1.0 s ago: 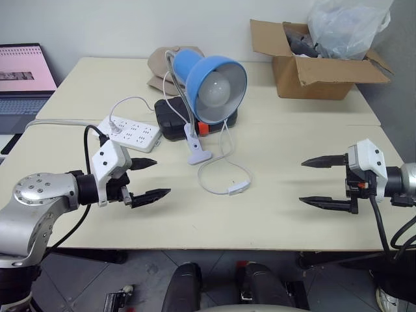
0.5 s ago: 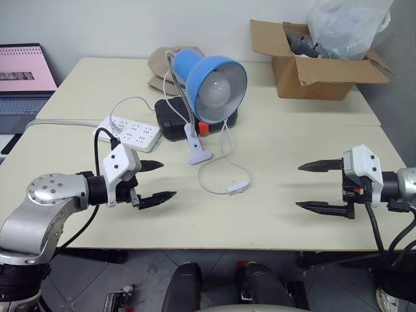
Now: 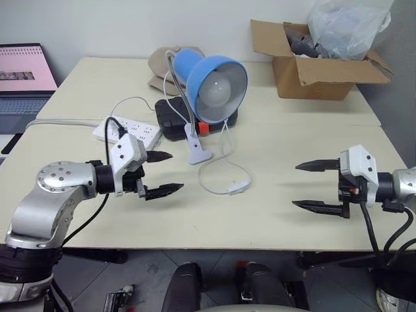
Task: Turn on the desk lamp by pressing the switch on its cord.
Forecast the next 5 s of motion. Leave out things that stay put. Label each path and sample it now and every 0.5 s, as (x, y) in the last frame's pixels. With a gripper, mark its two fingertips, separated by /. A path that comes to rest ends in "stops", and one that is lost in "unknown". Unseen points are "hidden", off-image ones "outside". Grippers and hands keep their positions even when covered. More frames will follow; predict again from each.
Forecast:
white cord switch: (239, 188) (239, 188) (239, 188) (239, 188) (231, 185) (226, 183) stops
left gripper: (173, 156)/(184, 185) (216, 177)/(220, 205) (229, 174)/(235, 201) (234, 184)/(237, 199) (226, 183)/(228, 193) (221, 181)/(222, 189) stops
right gripper: (295, 168)/(292, 201) (292, 168)/(285, 199) (291, 173)/(283, 204) (289, 174)/(281, 205) (262, 172)/(256, 204) (229, 170)/(223, 201) (226, 172)/(221, 200) (227, 175)/(224, 194) (227, 178)/(225, 192) (227, 179)/(226, 194) (228, 173)/(226, 201)

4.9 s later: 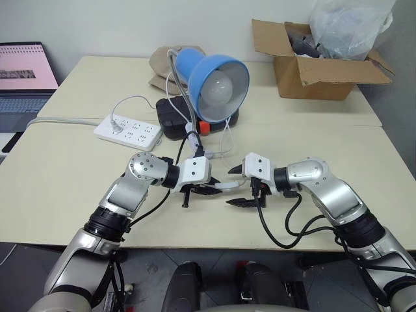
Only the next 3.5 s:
left gripper: (222, 184)/(222, 191) (222, 184)/(222, 191) (222, 184)/(222, 191) (222, 184)/(223, 192) (225, 184)/(226, 191) (229, 184)/(231, 191) (222, 167)/(223, 181) (194, 160)/(196, 181)
right gripper: (228, 172)/(226, 201) (229, 174)/(226, 201) (228, 182)/(227, 191) (226, 182)/(226, 192) (243, 179)/(241, 198) (264, 175)/(260, 206) (271, 173)/(265, 206) (274, 171)/(267, 203)

